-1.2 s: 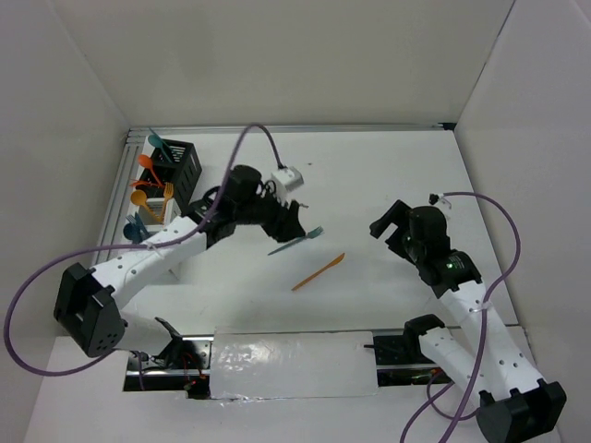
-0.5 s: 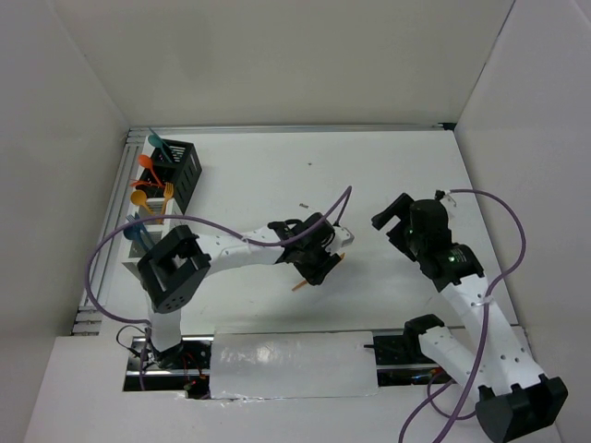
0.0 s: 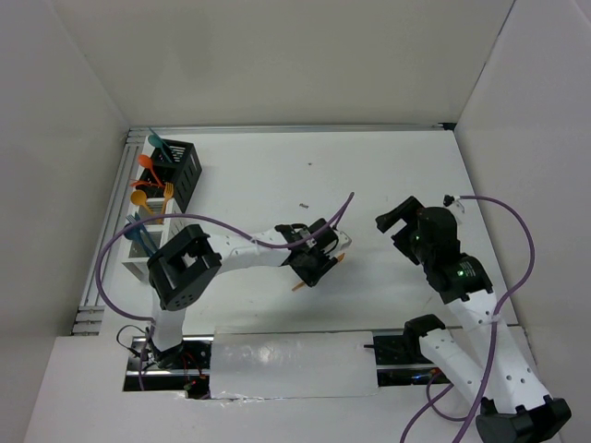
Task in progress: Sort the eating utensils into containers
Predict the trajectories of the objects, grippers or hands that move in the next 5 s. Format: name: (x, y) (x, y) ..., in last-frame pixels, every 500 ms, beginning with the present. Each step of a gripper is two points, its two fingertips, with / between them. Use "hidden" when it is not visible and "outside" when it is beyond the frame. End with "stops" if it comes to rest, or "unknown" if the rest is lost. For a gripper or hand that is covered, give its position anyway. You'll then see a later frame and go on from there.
orange plastic knife: (319, 271) (322, 274) (262, 180) (170, 148) (152, 165) (147, 175) (155, 191) (161, 202) stops
robot's left gripper: (307, 275)/(315, 284) (313, 281)/(313, 282) (279, 199)/(280, 200) (166, 167)/(167, 166) (150, 183)/(151, 183) (147, 186)/(148, 186) (148, 190)/(151, 190) (133, 186)/(156, 188) (188, 139)/(207, 155) (282, 222)/(294, 239) (292, 228)/(304, 244)
robot's right gripper: (379, 218)/(402, 240) (381, 218)/(403, 241) (374, 217)/(397, 237) (357, 204)/(382, 221) (348, 197)/(373, 211) (343, 197)/(368, 210) (342, 196)/(367, 209) (341, 195)/(366, 209) (341, 195)/(366, 209) (354, 203)/(379, 219) (364, 210)/(389, 227)

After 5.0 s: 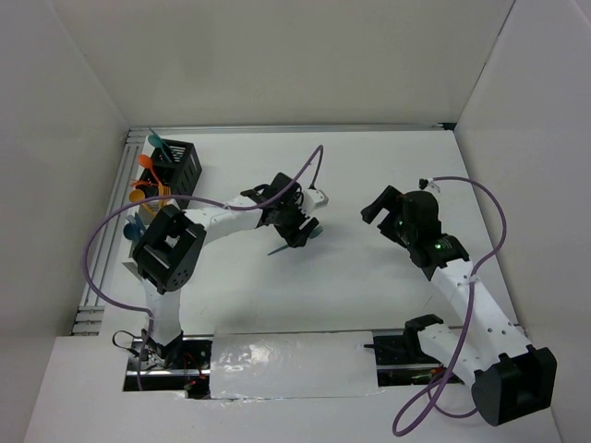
teal plastic fork: (298, 240) (298, 240) (288, 230) (145, 109) (148, 110) (161, 122) (165, 144) (165, 150) stops
robot's left gripper: (293, 229)/(304, 244) (297, 231)/(304, 242) (293, 227)/(293, 227) (142, 98)/(142, 98) (157, 125)/(157, 125) (161, 115)/(161, 115) (164, 121)/(172, 124) (149, 112)/(170, 119) (147, 109)/(179, 115) (168, 201)/(198, 203) (178, 220)/(207, 227)
robot's right gripper: (364, 211)/(389, 228) (365, 213)/(391, 230) (367, 213)/(393, 230) (362, 211)/(388, 228) (352, 204)/(377, 221) (349, 193)/(372, 210) (347, 188)/(371, 205) (346, 188)/(370, 204) (356, 166)/(384, 179) (373, 205)/(402, 213) (372, 218)/(400, 226)

